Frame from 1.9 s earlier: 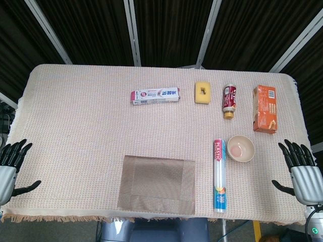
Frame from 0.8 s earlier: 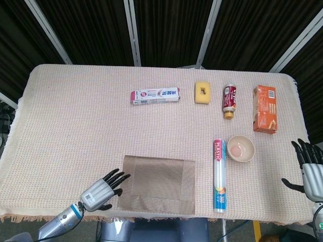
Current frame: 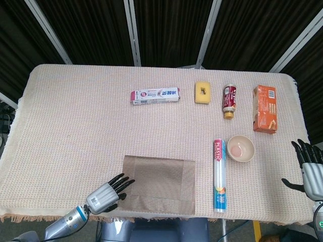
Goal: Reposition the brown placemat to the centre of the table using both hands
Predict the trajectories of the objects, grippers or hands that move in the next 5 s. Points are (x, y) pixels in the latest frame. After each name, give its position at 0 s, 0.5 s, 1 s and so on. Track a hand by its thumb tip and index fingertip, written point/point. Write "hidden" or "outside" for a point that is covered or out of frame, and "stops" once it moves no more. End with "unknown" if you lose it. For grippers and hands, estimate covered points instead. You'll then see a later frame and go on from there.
brown placemat: (157, 185) (157, 185) (158, 185) (159, 184) (160, 173) (158, 164) stops
left robot hand: (117, 205)/(123, 199) (122, 204)/(125, 202) (124, 204)/(126, 202) (132, 180)/(134, 177) (130, 143)/(131, 139) (119, 126)/(119, 110) (99, 133)/(94, 102) (61, 147)/(50, 110) (54, 159)/(45, 122) (51, 157)/(40, 120) (50, 157)/(40, 120)
right robot hand: (282, 179)/(292, 142) (283, 179)/(293, 142) (283, 179)/(294, 141) (283, 179)/(294, 141) (285, 178)/(296, 140) (285, 177)/(296, 140) (278, 180)/(284, 143) (255, 187)/(246, 150) (221, 206)/(196, 178) (202, 215)/(178, 196) (196, 210)/(174, 193)

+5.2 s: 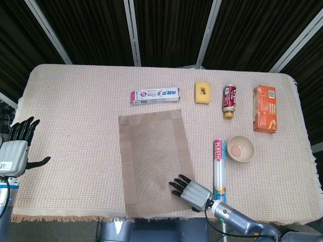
brown placemat: (157, 163) (157, 163) (157, 163) (157, 163) (157, 163) (159, 165) (168, 167) (180, 155) (184, 147) stops
left robot hand: (50, 157)/(39, 120) (51, 158)/(41, 121) (51, 159)/(41, 121) (51, 158)/(41, 121) (52, 159)/(42, 122) (53, 160)/(43, 122) (54, 161)/(46, 123) (55, 161)/(47, 124) (57, 161)/(51, 124) (76, 159)/(77, 126) (108, 158)/(118, 133)
right robot hand: (193, 209)/(173, 192) (196, 211)/(176, 194) (198, 211)/(178, 194) (193, 207)/(176, 192) (190, 203)/(180, 195) (190, 200)/(185, 196) (205, 192)/(200, 188) (215, 159)/(210, 155) (219, 138)/(211, 126) (248, 146)/(240, 117) (268, 172)/(272, 133)

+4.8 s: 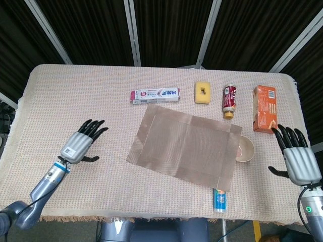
brown placemat: (185, 147) (185, 147) (185, 147) (185, 147) (185, 147) (185, 148) (159, 155) (147, 159) stops
left robot hand: (99, 157)/(108, 129) (121, 160)/(133, 139) (127, 160)/(140, 143) (129, 159)/(141, 144) (132, 160)/(139, 151) (131, 164)/(136, 158) (106, 176)/(111, 169) (91, 185)/(97, 171) (76, 180)/(82, 145) (58, 164)/(52, 127) (51, 158)/(39, 120)
right robot hand: (269, 167)/(272, 128) (266, 178)/(273, 140) (271, 176)/(279, 138) (271, 176)/(279, 138) (271, 176)/(279, 138) (270, 177)/(279, 139) (266, 179)/(273, 140) (264, 181)/(270, 142) (262, 181)/(266, 144) (258, 173)/(255, 145) (250, 168)/(247, 149)

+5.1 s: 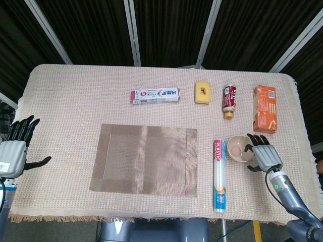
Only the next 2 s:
beige bowl: (241, 148) (240, 144) (224, 138) (184, 143) (154, 151)
right robot hand: (248, 167)/(245, 150) (242, 159)/(243, 153) (227, 154)/(227, 151) (191, 157)/(189, 153) (159, 159)/(155, 155)

